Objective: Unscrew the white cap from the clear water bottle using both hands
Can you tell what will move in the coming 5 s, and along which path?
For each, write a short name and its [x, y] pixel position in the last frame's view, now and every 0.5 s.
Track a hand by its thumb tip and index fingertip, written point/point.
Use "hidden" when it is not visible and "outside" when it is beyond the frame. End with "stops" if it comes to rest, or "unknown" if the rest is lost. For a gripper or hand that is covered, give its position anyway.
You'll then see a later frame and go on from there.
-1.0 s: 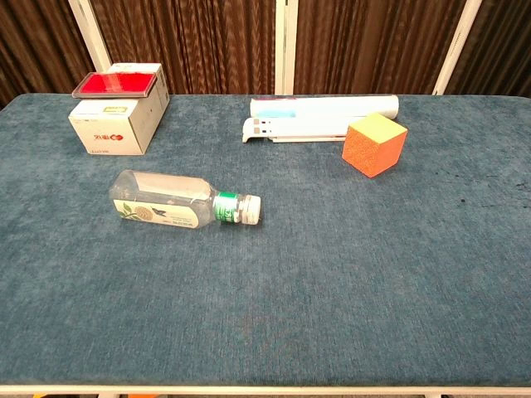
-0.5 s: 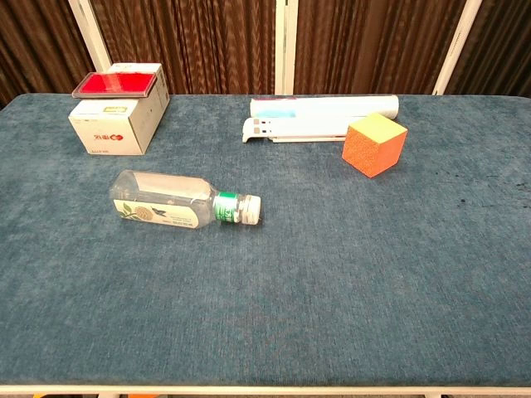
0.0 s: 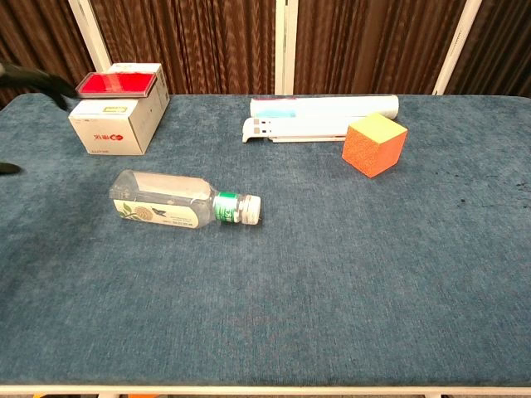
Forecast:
clear plastic bottle: [178, 201] [178, 201] [178, 201] [188, 190] [214, 148] [250, 133] [259, 127] [263, 127] [263, 128] [264, 125] [266, 116]
white bottle cap: [251, 210] [251, 210] [251, 210] [264, 181] [292, 98] [333, 69] [345, 63] [350, 64] [352, 69] [357, 63] [360, 48]
left hand: [20, 169]/[66, 109] [124, 212]/[161, 154] [148, 220]/[171, 176] [167, 210]/[179, 167] [192, 180]/[203, 122] [227, 171]/[235, 107] [235, 166]/[243, 102] [238, 165]/[246, 101] [237, 165]/[246, 101] [239, 163]/[247, 99] [242, 155]/[249, 91]
right hand: outside outside outside outside outside [433, 99]/[358, 25] [430, 109]/[353, 35] [430, 114]/[349, 40] [429, 117]/[346, 42] [426, 106]/[344, 33] [400, 68]/[337, 14]

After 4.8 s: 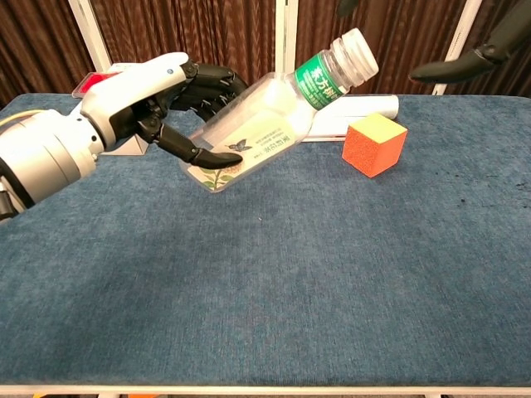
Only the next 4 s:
clear plastic bottle: [266, 120] [265, 110] [264, 107] [262, 104] [261, 105] [220, 142] [182, 177] [169, 189] [168, 189]
white bottle cap: [359, 54] [360, 38] [359, 35] [357, 31] [363, 16] [397, 27] [405, 87] [367, 170] [340, 206]
left hand: [241, 158]/[249, 95] [242, 150]/[249, 85] [242, 147]/[248, 83] [241, 144]/[247, 79] [239, 145]/[245, 81] [197, 171]/[208, 117] [146, 190]/[164, 136] [62, 168]/[78, 106] outside
right hand: [410, 76]/[340, 15] [386, 55]/[333, 12] [380, 53]/[331, 18] [372, 50]/[332, 18] [375, 32]/[344, 5] [410, 43]/[377, 18] [418, 103]/[384, 80] [380, 178]/[350, 159] [376, 181]/[340, 139]

